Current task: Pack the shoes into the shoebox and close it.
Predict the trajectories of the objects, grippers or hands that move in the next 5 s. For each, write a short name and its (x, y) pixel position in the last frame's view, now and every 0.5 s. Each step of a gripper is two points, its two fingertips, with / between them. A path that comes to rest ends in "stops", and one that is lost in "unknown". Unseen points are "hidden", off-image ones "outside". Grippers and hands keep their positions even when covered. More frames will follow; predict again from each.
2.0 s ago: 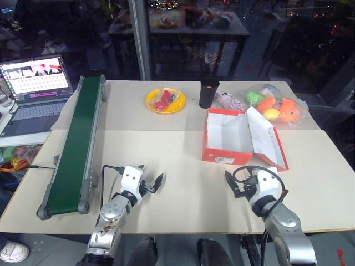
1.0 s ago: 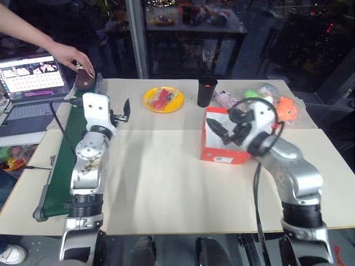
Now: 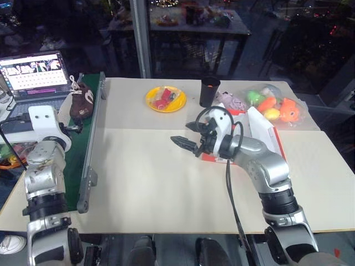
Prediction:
brown shoe with pink laces: (82, 101) (76, 119) (86, 113) (129, 87) (191, 76) (202, 78) (213, 77) (235, 116) (241, 133) (241, 135) (238, 135)
left gripper: (51, 120)/(80, 120) (52, 125)/(79, 125) (74, 119)/(93, 120) (115, 93)/(129, 95) (181, 79)/(187, 84) (190, 83)/(197, 85) (177, 72)/(195, 74) (166, 78)/(185, 78) (164, 79)/(183, 79) (154, 83)/(174, 85) (112, 105)/(135, 109)
right gripper: (170, 137)/(185, 125) (172, 137)/(186, 123) (173, 131)/(189, 118) (180, 109)/(194, 100) (195, 77)/(204, 69) (204, 79)/(211, 75) (219, 77)/(225, 74) (239, 114)/(244, 108) (241, 132)/(245, 125) (227, 127)/(234, 119) (194, 103)/(210, 97)

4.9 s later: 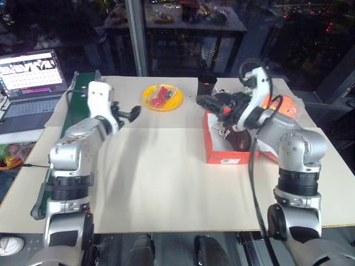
brown shoe with pink laces: (237, 135) (238, 135) (239, 136) (239, 136) (240, 136) (243, 136) (242, 137) (236, 134) (240, 135) (239, 135) (243, 142)
brown shoe with pink laces: hidden hidden hidden (78, 101) (75, 116) (74, 127) (146, 60) (202, 76) (221, 75) (235, 119) (235, 136)
left gripper: (116, 103)/(140, 107) (92, 116)/(117, 119) (67, 130)/(93, 131) (52, 138)/(79, 138) (57, 139)/(81, 140) (63, 138)/(85, 140) (135, 71)/(154, 76) (199, 87)/(211, 95) (174, 80)/(195, 86) (141, 85)/(163, 89) (140, 86)/(162, 90)
right gripper: (196, 99)/(212, 94) (186, 116)/(201, 108) (175, 133)/(189, 121) (171, 143)/(185, 130) (175, 146)/(189, 132) (179, 147)/(194, 134) (191, 68)/(204, 66) (219, 54)/(229, 54) (236, 58)/(245, 57) (241, 104)/(247, 100) (232, 119)/(239, 114)

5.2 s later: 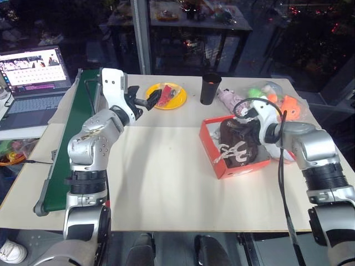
brown shoe with pink laces: (245, 145) (244, 150) (244, 150) (246, 151) (244, 150) (241, 150) (240, 144) (239, 144) (240, 144) (238, 142) (236, 142)
brown shoe with pink laces: (236, 143) (227, 158) (227, 159) (230, 160) (227, 159) (225, 158) (227, 155) (228, 155) (229, 155) (227, 154) (225, 153)
red shoebox with hinged lid: (244, 144) (242, 152) (242, 152) (244, 153) (243, 152) (241, 152) (242, 147) (239, 147) (239, 147) (237, 146) (235, 145)
left gripper: (139, 86)/(161, 90) (139, 86)/(162, 90) (146, 91)/(167, 98) (172, 113)/(186, 130) (178, 120)/(189, 139) (183, 127)/(192, 147) (180, 126)/(189, 146) (182, 124)/(191, 144) (181, 125)/(191, 145) (178, 126)/(188, 146) (177, 126)/(186, 146)
right gripper: (229, 125)/(235, 120) (215, 149)/(223, 138) (219, 148)/(229, 135) (244, 130)/(259, 121) (255, 149)/(273, 141) (265, 169)/(286, 160) (276, 151)/(316, 158) (276, 141)/(324, 151) (271, 158)/(314, 167) (276, 160)/(317, 173) (267, 148)/(308, 158)

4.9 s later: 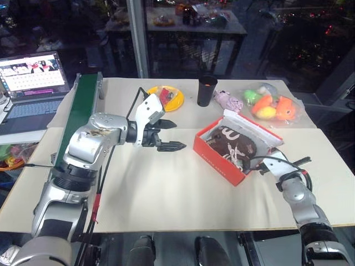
brown shoe with pink laces: (237, 142) (230, 140) (204, 137) (208, 138) (207, 138) (208, 138) (212, 139) (211, 139) (210, 139) hidden hidden
brown shoe with pink laces: (227, 154) (220, 152) (186, 139) (190, 140) (189, 139) (189, 140) (193, 140) (192, 140) (191, 140) hidden hidden
red shoebox with hinged lid: (237, 146) (230, 144) (216, 138) (217, 139) (221, 136) (218, 138) (219, 139) (223, 136) (226, 134) (205, 137) (200, 138)
left gripper: (177, 126)/(186, 146) (176, 126)/(186, 146) (176, 126)/(186, 147) (180, 126)/(190, 147) (175, 125)/(185, 146) (157, 130)/(167, 149) (151, 132)/(163, 151) (155, 132)/(166, 151) (159, 132)/(169, 151) (157, 131)/(168, 150) (153, 134)/(164, 153)
right gripper: (268, 149)/(310, 158) (262, 147)/(300, 157) (220, 155)/(241, 151) (245, 166)/(264, 163) (262, 138)/(282, 137) (242, 111)/(262, 113) (225, 134)/(243, 134) (235, 143)/(252, 143) (246, 152)/(261, 153) (215, 139)/(228, 139) (189, 139)/(200, 133)

